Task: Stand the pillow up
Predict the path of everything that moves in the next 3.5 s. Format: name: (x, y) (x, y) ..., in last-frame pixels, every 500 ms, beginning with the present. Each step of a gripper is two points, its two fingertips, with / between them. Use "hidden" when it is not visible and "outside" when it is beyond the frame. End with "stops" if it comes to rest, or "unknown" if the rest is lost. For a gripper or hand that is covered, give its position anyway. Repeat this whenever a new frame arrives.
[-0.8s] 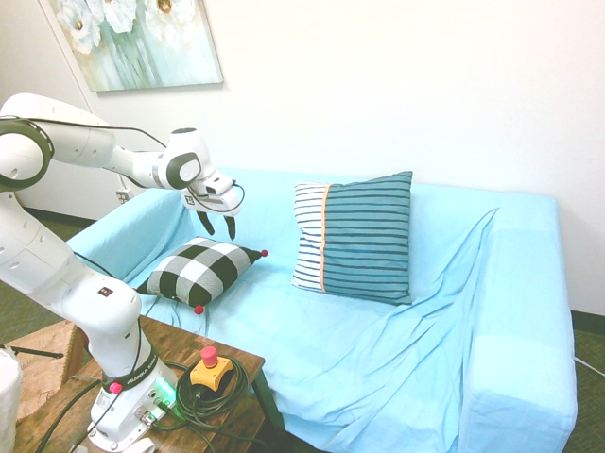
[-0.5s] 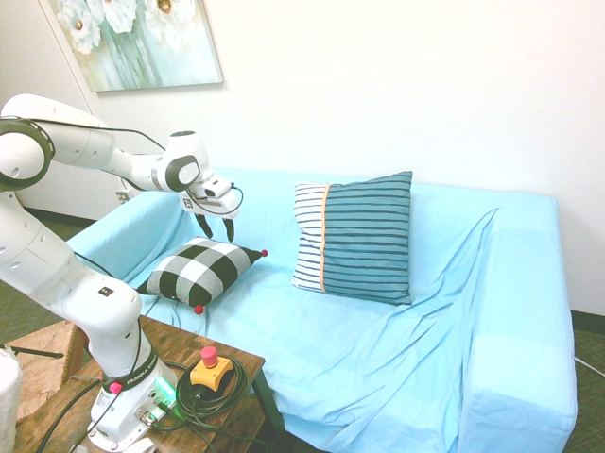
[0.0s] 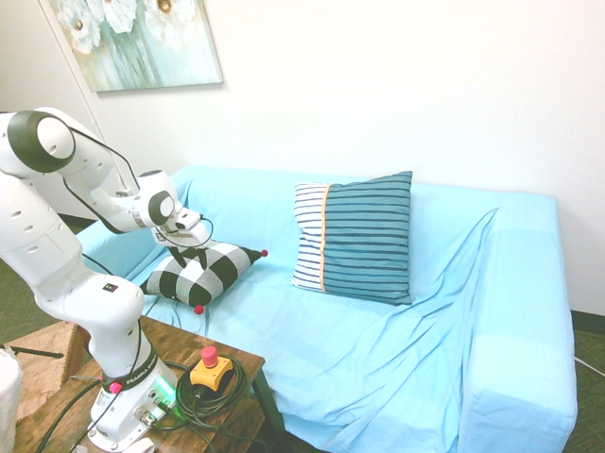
black and white checkered pillow: (199, 271) (199, 271) (199, 271) (199, 271) (210, 254) (221, 239) (229, 233) (238, 227)
gripper: (207, 266)/(188, 264) (181, 298)/(163, 296) (173, 316)/(156, 314) (179, 319)/(164, 317) (190, 286)/(175, 283) (207, 237)/(192, 235) (227, 207)/(212, 206) (234, 213)/(218, 212)

